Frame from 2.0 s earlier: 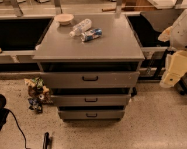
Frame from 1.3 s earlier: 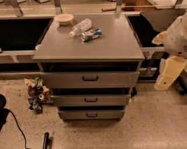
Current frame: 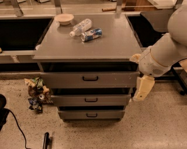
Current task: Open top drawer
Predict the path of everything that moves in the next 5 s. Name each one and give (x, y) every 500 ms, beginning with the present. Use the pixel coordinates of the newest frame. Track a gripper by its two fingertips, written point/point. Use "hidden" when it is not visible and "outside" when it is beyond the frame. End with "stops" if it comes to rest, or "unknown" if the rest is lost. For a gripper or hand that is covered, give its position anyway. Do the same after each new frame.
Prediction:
grey top drawer: (90, 76) (90, 76) (90, 76) (90, 76) (90, 76) (90, 76) (90, 76) (90, 76) (90, 77) (90, 81) (90, 81)
robot gripper: (130, 59)/(137, 100) (122, 70)/(131, 107) (117, 76)/(126, 110) (116, 74)/(125, 108) (115, 72)/(124, 104) (114, 69)/(123, 99) (112, 67)/(119, 95) (111, 69)/(115, 92) (109, 73)/(111, 88) (108, 81)/(111, 90) (108, 81)/(111, 90)

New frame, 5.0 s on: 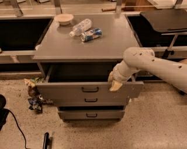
grey top drawer: (90, 81) (90, 81) (90, 80) (90, 80) (90, 80) (90, 80) (90, 80) (90, 84) (90, 87) (90, 89) (90, 89)
robot gripper: (108, 81)/(111, 90) (108, 80)/(111, 90) (108, 74)/(113, 93) (107, 70)/(115, 97) (107, 71)/(116, 100) (106, 75)/(116, 104) (107, 78)/(115, 106) (110, 86)/(115, 100) (112, 91)/(115, 99) (113, 93)/(115, 100) (113, 94)/(115, 101)

